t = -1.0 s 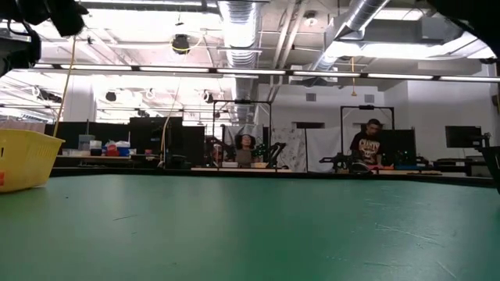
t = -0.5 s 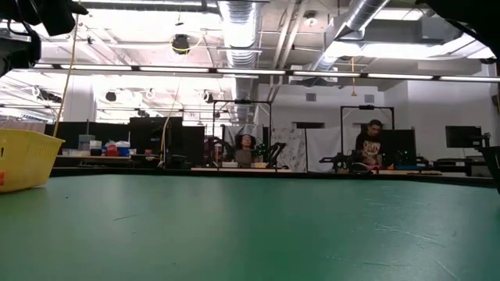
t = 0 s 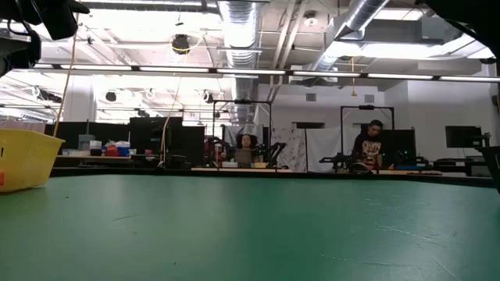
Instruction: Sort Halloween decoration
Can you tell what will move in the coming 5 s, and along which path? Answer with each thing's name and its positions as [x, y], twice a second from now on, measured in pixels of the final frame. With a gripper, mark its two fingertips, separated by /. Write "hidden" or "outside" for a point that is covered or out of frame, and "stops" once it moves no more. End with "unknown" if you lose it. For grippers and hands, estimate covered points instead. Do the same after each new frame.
robot's left gripper: [88, 6]/outside [88, 6]/outside [67, 16]/outside outside outside outside outside [93, 26]/[78, 2] outside outside outside
robot's right gripper: outside outside outside outside outside outside outside outside/[405, 11] [407, 20]/[400, 35] [396, 48]/[390, 61] [389, 68]/[383, 81]

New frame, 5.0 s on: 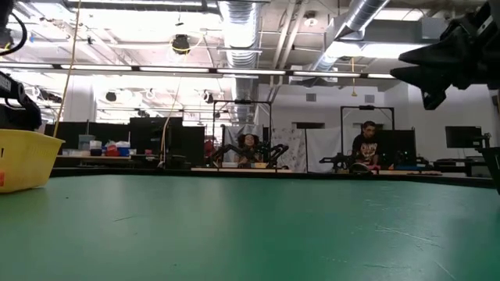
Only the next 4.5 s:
robot's left gripper: outside outside outside [59, 29]/outside [125, 75]/[106, 56] [128, 83]/[115, 61] stops
robot's right gripper: [389, 68]/[383, 81] [391, 70]/[384, 82] [386, 83]/[381, 92] stops

